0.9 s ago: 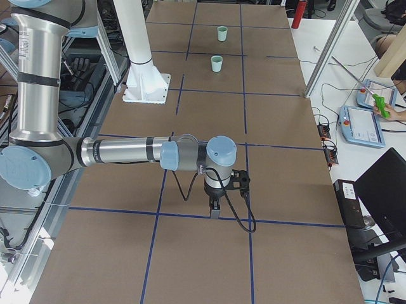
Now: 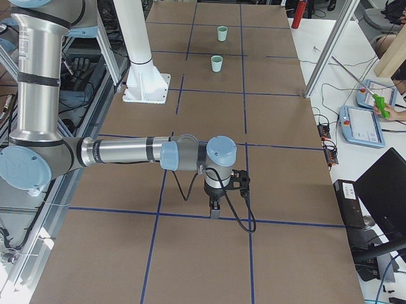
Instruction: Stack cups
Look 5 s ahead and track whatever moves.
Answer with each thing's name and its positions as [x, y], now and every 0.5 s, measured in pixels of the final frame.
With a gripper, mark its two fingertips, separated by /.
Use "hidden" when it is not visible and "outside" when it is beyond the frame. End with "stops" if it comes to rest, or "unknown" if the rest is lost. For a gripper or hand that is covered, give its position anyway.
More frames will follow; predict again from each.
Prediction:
pale green cup: [222, 34] [222, 34] [222, 34] [222, 34] [222, 34] [222, 34] [222, 32] [222, 26] [221, 24] [221, 33] [221, 43]
right gripper: outside outside outside outside [225, 29]/[225, 25] [223, 30]/[223, 27] [222, 29]/[222, 27] [222, 23]/[222, 21] [221, 20]/[221, 19] [220, 29]/[220, 28] [219, 39]/[219, 37]

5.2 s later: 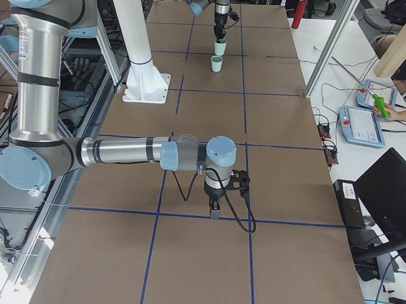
pale green cup: [220, 47] [220, 49] [219, 51] [218, 55] [217, 61] stops

